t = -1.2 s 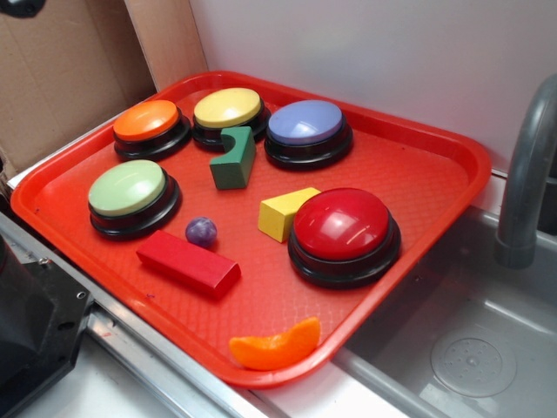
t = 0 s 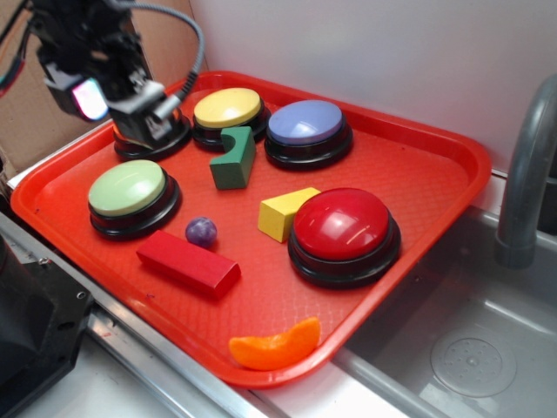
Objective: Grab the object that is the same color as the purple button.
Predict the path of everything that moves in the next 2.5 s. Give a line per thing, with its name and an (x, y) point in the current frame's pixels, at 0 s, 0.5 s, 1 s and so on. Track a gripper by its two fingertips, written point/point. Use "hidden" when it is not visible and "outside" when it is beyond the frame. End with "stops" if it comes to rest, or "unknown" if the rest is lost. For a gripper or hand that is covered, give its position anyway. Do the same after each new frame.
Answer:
small purple ball: (201, 233) (201, 233) (201, 233) (197, 223) (191, 207) (185, 190)
robot's right gripper: (107, 122)/(159, 139) (150, 176)/(205, 191) (174, 209)/(231, 223) (185, 227)/(243, 242) (192, 241)/(241, 254) (178, 210)/(218, 216)

